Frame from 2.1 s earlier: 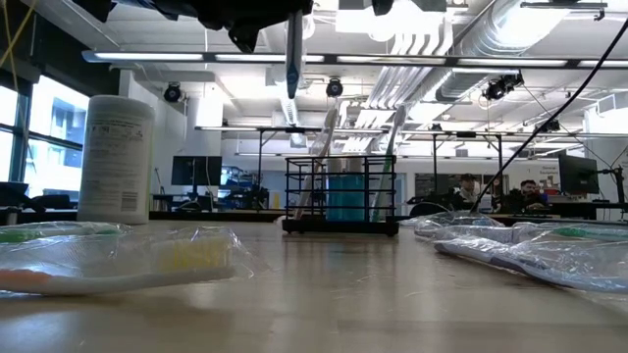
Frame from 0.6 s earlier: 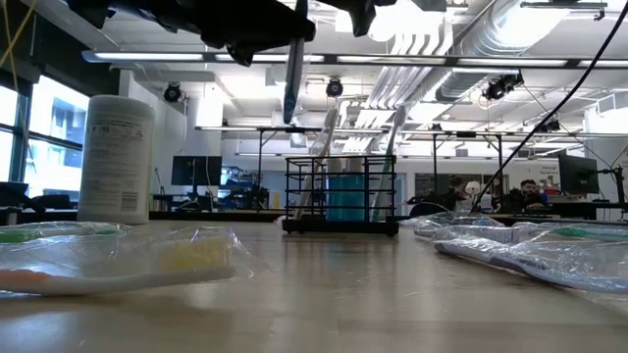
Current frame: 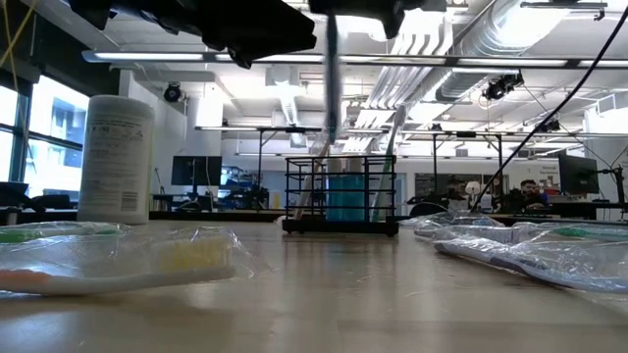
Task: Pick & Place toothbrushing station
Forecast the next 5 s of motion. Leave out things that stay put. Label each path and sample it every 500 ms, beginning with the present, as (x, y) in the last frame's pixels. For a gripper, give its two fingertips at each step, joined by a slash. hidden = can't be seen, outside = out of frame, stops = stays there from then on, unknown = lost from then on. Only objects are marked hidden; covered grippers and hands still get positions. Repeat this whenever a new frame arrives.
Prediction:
blue wrapped toothbrush: (332, 67) (376, 59) (420, 52) (409, 77) (386, 120) (386, 142) (389, 159) stops
robot's left gripper: (315, 41)/(313, 28) (311, 59)/(307, 39) (306, 73)/(302, 52) (305, 75)/(301, 54) (302, 80)/(299, 61) (303, 79)/(299, 60) (303, 78)/(299, 58) (302, 81)/(298, 62) (300, 81)/(296, 63) (268, 70)/(262, 46) (229, 17)/outside
robot's right gripper: (310, 1)/(310, 2) outside (450, 2)/(450, 3) (400, 39)/(400, 40) (376, 92)/(377, 93) (373, 115)/(374, 116) (374, 136)/(374, 136) (370, 129)/(376, 135) (374, 95)/(379, 103) (406, 36)/(407, 47) (419, 29)/(419, 38)

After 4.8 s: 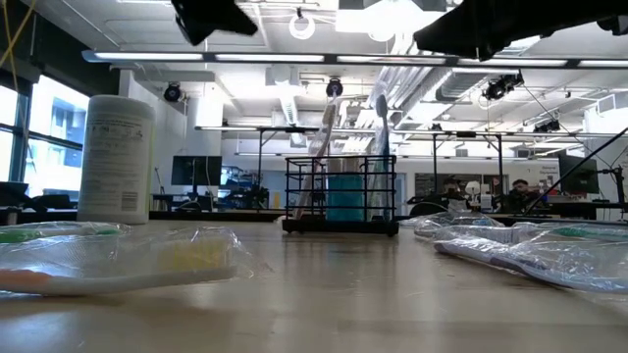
green wrapped toothbrush: (47, 234) (47, 234) (47, 234) (47, 234) (47, 235) (47, 236) (47, 236) (72, 219) (178, 135) (265, 83) (308, 77)
robot's left gripper: (255, 32)/(248, 1) (132, 70)/(127, 37) (58, 162)/(76, 159) (48, 162)/(63, 162) (17, 214)/(32, 217) outside/(4, 259) outside (24, 249)/(24, 250) (183, 121)/(183, 121) (294, 41)/(294, 41) (307, 60)/(307, 60)
robot's right gripper: (413, 35)/(416, 43) (437, 7)/(429, 23) (441, 20)/(431, 38) (445, 12)/(433, 32) (458, 0)/(442, 22) (458, 1)/(442, 22) (458, 0)/(442, 23) (458, 0)/(442, 23) (458, 1)/(442, 23) (460, 13)/(444, 33) (461, 14)/(444, 33)

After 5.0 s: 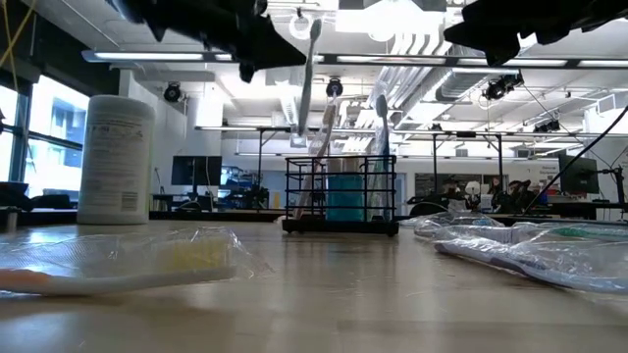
green wrapped toothbrush: (308, 77) (312, 91) (319, 116) (310, 131) (303, 143) (308, 145) (312, 150) (314, 158) (316, 165) stops
robot's left gripper: (307, 60)/(307, 60) (310, 73)/(310, 73) (319, 101)/(319, 101) (308, 118)/(308, 118) (301, 118)/(301, 118) (304, 113)/(304, 113) (320, 143)/(320, 143) (325, 139)/(325, 139) (323, 146)/(323, 146) (320, 148)/(323, 145) (322, 138)/(330, 132)

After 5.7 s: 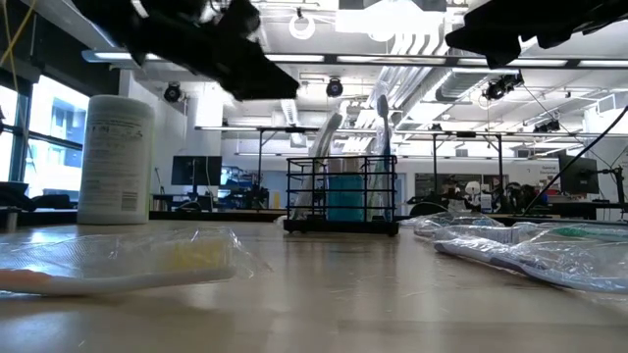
orange wrapped toothbrush: (108, 269) (108, 269) (108, 269) (108, 268) (107, 265) (107, 262) (116, 222) (165, 34) (289, 49) (296, 51) (311, 82)
robot's left gripper: (300, 97)/(302, 90) (231, 56)/(208, 39) (145, 125)/(72, 88) (65, 222)/outside (41, 283)/outside (0, 290)/outside (67, 232)/(58, 232) (194, 27)/(190, 25) (295, 41)/(294, 40) (300, 45)/(300, 44) (314, 84)/(315, 83)
robot's right gripper: (463, 21)/(446, 39) (461, 9)/(444, 28) (460, 5)/(443, 26) outside/(447, 20) outside/(448, 16) outside/(450, 14) outside/(450, 14) outside/(450, 14) outside/(451, 17) stops

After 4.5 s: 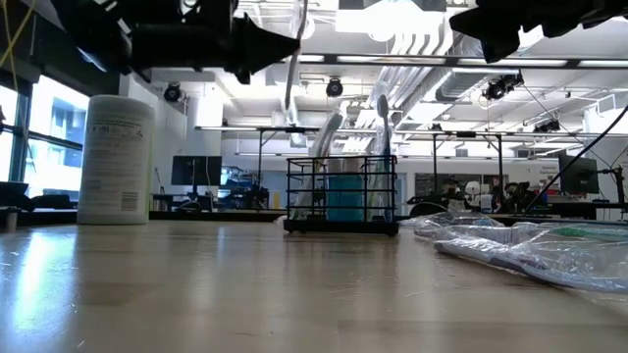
orange wrapped toothbrush: (296, 51) (311, 82) (315, 105) (318, 125) (320, 137) (320, 141) (320, 145) (320, 146) (321, 149) stops
robot's left gripper: (300, 45)/(300, 44) (314, 84)/(315, 83) (318, 114)/(318, 113) (320, 135)/(321, 134) (321, 149)/(322, 148) (321, 151)/(322, 149) (321, 152)/(322, 150) (322, 151)/(322, 150) (326, 154)/(328, 151) (328, 145)/(330, 140) (329, 126)/(330, 119)

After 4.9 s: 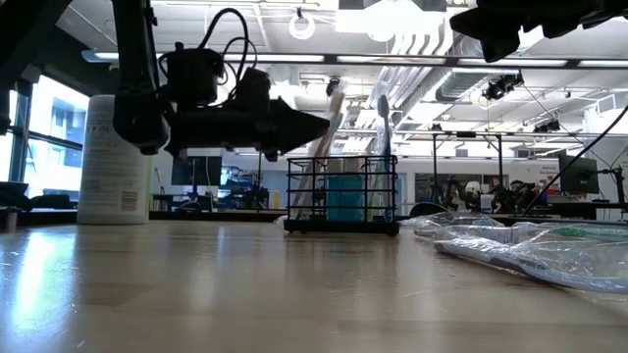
teal wrapped toothbrush: (577, 233) (577, 233) (577, 233) (577, 233) (577, 233) (577, 233) (576, 233) (576, 233) (575, 233) (557, 178) (427, 55)
robot's left gripper: (329, 132)/(330, 126) (329, 105)/(328, 97) (316, 45)/(311, 34) (299, 68)/(294, 57) (287, 98)/(283, 88) (261, 127)/(256, 118) (257, 130)/(252, 120) (251, 139)/(247, 128) (250, 141)/(247, 131) (247, 147)/(244, 137) (247, 147)/(245, 138)
robot's right gripper: outside/(451, 22) outside/(475, 7) (479, 63)/(474, 73) (532, 138)/(542, 140) (534, 172)/(556, 170) (541, 213)/(563, 204) (544, 244)/(565, 237) (546, 243)/(554, 241) (553, 238)/(553, 238) (515, 174)/(515, 174) (411, 24)/(411, 24)

